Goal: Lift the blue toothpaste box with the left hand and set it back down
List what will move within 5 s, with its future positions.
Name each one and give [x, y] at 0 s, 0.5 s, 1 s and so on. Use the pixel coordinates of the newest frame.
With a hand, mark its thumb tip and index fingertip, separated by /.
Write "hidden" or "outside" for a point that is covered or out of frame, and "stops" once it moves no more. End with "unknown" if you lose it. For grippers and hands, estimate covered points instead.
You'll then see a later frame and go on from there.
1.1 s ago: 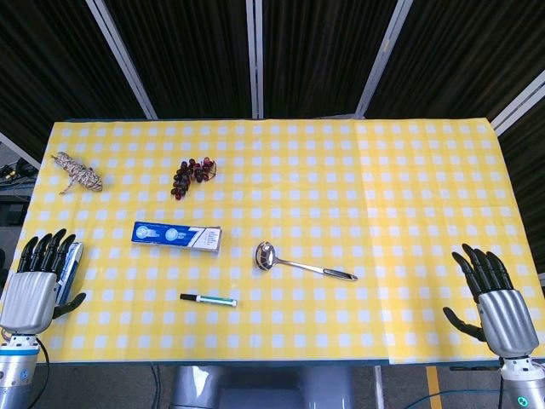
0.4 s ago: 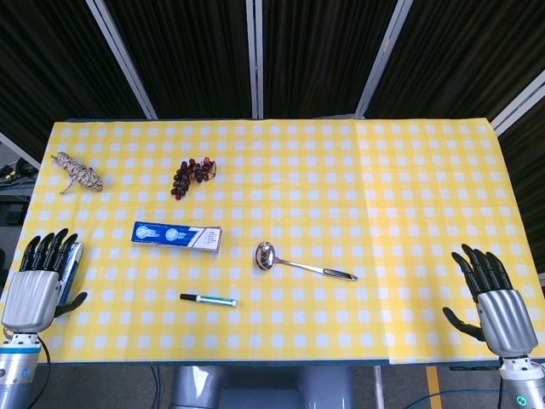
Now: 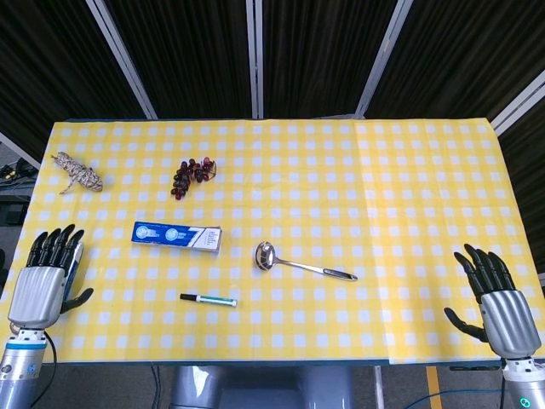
blue toothpaste box: [176, 237] [176, 237] [176, 237] [176, 237] [177, 239] [178, 230] [175, 210] [172, 178] [175, 158] [181, 175] [198, 218]
blue and white toothpaste tube: hidden hidden hidden hidden hidden hidden hidden [221, 191] [213, 198] [203, 208] [203, 207]
left robot hand: [92, 290]/[83, 230] [118, 264]/[123, 206] [144, 254]/[158, 205] [155, 256]/[167, 212] [159, 252]/[169, 219] [158, 241]/[167, 209] [151, 218]/[162, 184] [148, 187]/[164, 156] [151, 170]/[177, 140] [153, 186]/[172, 151] [167, 229]/[182, 186]
right robot hand: [445, 308]/[455, 253] [443, 309]/[451, 253] [447, 306]/[458, 250] [451, 304]/[462, 248] [449, 304]/[461, 248] [448, 306]/[459, 249] [450, 305]/[463, 249] [454, 304]/[468, 247] [453, 305]/[468, 248] stops

